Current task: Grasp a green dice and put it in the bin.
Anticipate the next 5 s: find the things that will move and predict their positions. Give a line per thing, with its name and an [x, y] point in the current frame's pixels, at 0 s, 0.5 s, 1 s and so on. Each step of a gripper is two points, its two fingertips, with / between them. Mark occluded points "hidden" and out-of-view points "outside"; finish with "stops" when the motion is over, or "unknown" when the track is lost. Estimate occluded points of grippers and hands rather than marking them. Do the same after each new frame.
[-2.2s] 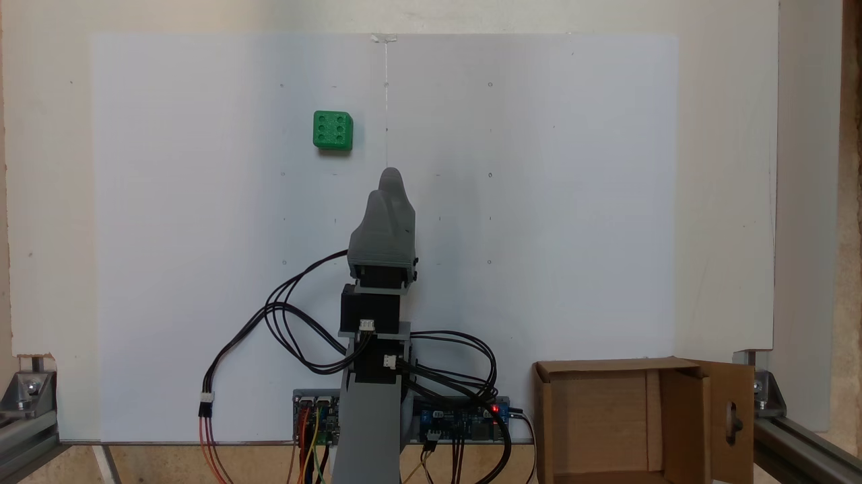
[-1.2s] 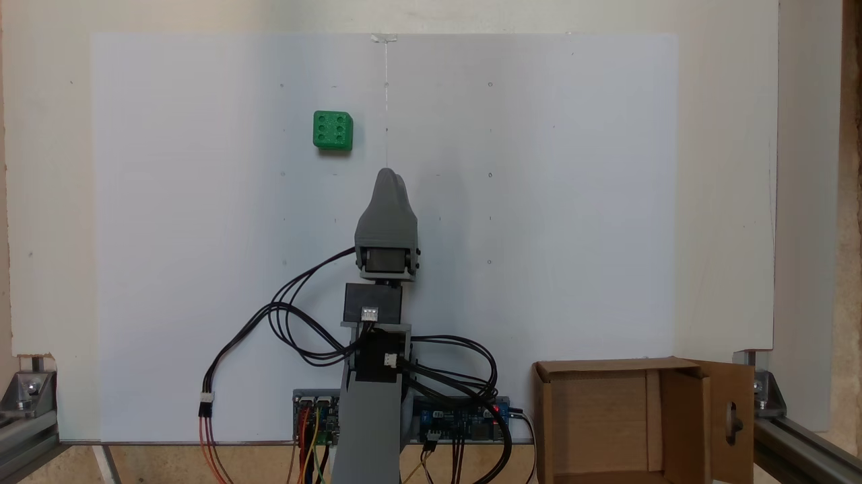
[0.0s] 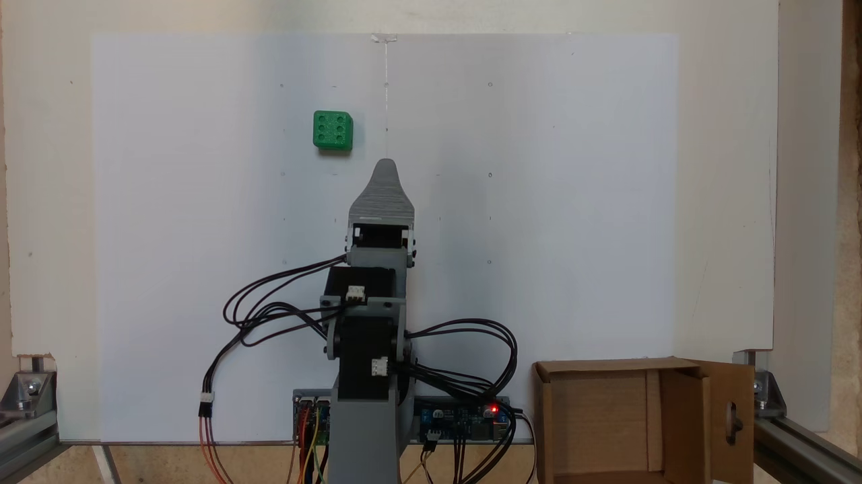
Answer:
gripper: [386, 158]/[383, 208] [367, 137]/[364, 194] [354, 106]/[351, 166] [330, 101]/[329, 160] [330, 97]/[326, 155] [336, 96]/[330, 152] [338, 92]/[329, 146] [339, 95]/[330, 148] [341, 98]/[332, 150] [343, 95]/[334, 146] [343, 92]/[334, 143]

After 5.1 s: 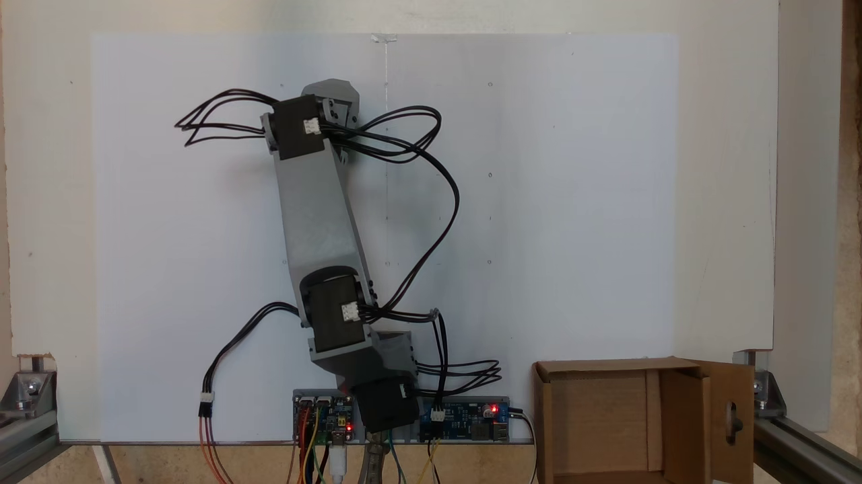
green dice: hidden [333, 130] [333, 130] [333, 130] hidden hidden hidden [576, 292] [603, 392] [618, 421] [626, 422]
gripper: [343, 93]/[334, 143] [344, 103]/[335, 146] [342, 107]/[335, 144] [341, 118]/[336, 143] [354, 103]/[347, 130] [370, 100]/[359, 128] [507, 130]/[485, 152] [632, 271]/[602, 282] [630, 413]/[599, 414] [647, 425]/[619, 425] [697, 426]/[639, 426]

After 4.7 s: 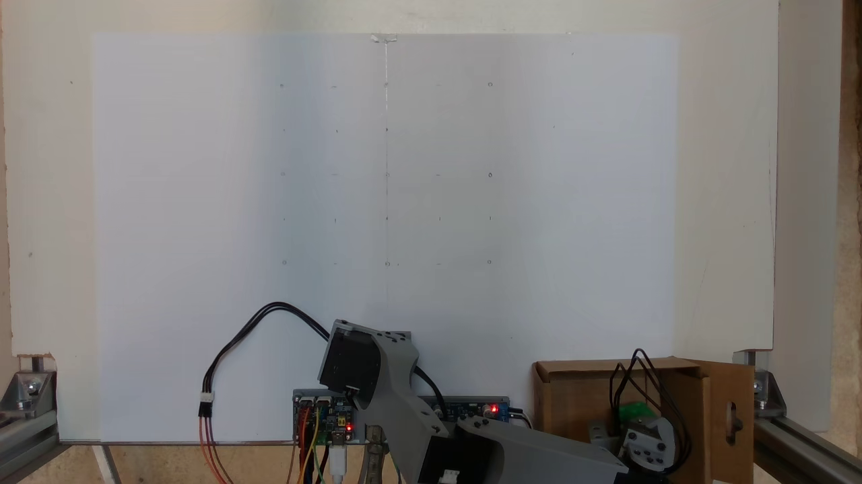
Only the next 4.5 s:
gripper: [671, 430]/[623, 429] [732, 385]/[667, 387] [638, 141]/[587, 180] [439, 64]/[428, 121] [361, 93]/[369, 126] [364, 127]/[371, 148] [365, 169]/[371, 170] [365, 186]/[371, 184] stops

